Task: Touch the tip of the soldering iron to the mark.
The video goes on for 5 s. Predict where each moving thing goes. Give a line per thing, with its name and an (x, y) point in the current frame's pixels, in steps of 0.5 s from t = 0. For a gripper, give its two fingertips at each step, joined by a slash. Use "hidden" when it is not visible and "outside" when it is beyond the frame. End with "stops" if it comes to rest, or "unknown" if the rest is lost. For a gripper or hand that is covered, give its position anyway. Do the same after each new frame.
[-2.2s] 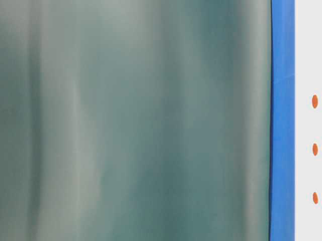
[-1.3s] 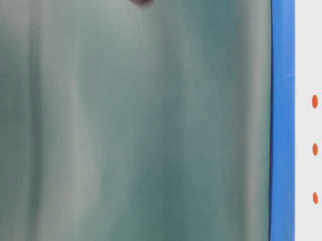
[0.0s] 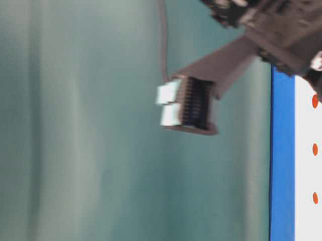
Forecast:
red-handled soldering iron: hidden hidden hidden hidden (243, 126) (231, 120) (220, 115) (210, 110) (221, 92) (232, 72) (236, 77)
black robot gripper: outside outside outside outside (260, 102)/(253, 105) (245, 102)/(240, 104) (231, 101)/(226, 102) (220, 100)/(216, 101) (229, 80)/(225, 82) (239, 60)/(235, 62) (243, 64)/(239, 66)

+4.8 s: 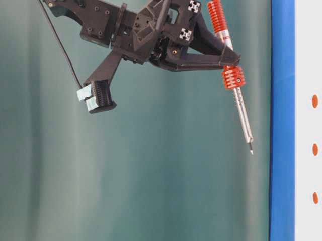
red-handled soldering iron: (232, 72) (241, 84) (270, 106) (289, 117) (291, 118) (292, 117) (293, 117) (293, 117) (293, 117) (269, 121) (225, 125)
black robot gripper: (239, 60)/(235, 62) (249, 71)/(245, 73) (278, 94)/(274, 95) (298, 104)/(293, 106) (299, 104)/(295, 106) (301, 104)/(296, 105) (302, 103)/(297, 105) (302, 103)/(297, 105) (302, 103)/(297, 105) (277, 107)/(272, 109) (234, 112)/(229, 114)

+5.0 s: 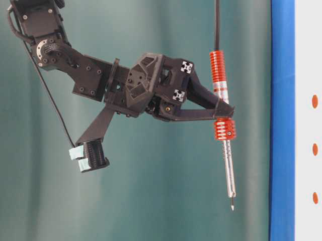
red-handled soldering iron: (224, 126) (227, 103) (230, 81) (245, 69) (278, 69) (293, 69) (293, 68) (293, 68) (294, 68) (293, 68) (282, 65)
black robot gripper: (233, 112)/(228, 114) (235, 90)/(231, 92) (238, 68)/(234, 70) (253, 55)/(249, 57) (287, 56)/(283, 58) (301, 55)/(297, 57) (302, 54)/(297, 56) (302, 54)/(297, 56) (302, 54)/(298, 56) (301, 53)/(297, 55) (290, 51)/(285, 53)

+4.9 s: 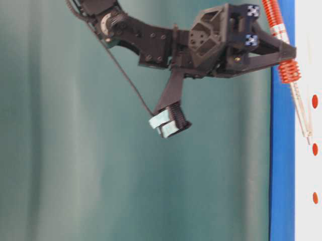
red-handled soldering iron: (288, 66) (260, 62) (232, 57) (216, 46) (224, 31) (249, 27) (282, 21) (288, 21) stops
black robot gripper: (296, 52)/(291, 54) (268, 48)/(263, 50) (240, 43)/(235, 46) (223, 31)/(219, 34) (231, 16)/(226, 19) (256, 13)/(251, 16) (289, 6)/(285, 10) (296, 5)/(292, 9) stops

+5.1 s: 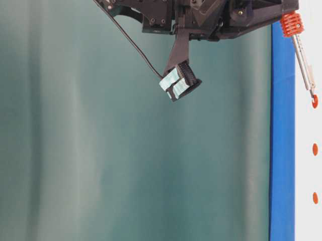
red-handled soldering iron: (290, 21) (290, 22) (222, 33) (224, 24) (227, 16) (247, 11) (267, 6) (285, 37) (301, 90) (310, 123) hidden
black robot gripper: (298, 5)/(294, 8) (298, 6)/(293, 9) (230, 18)/(225, 21) (233, 9)/(228, 11) (236, 0)/(231, 2) outside outside outside outside (321, 92)/(320, 95) outside

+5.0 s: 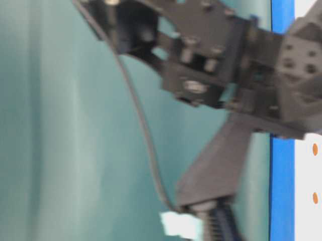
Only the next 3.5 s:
black robot gripper: outside outside outside outside (269, 104)/(264, 108) (245, 110)/(240, 114) (199, 79)/(195, 84) (155, 25)/(151, 32)

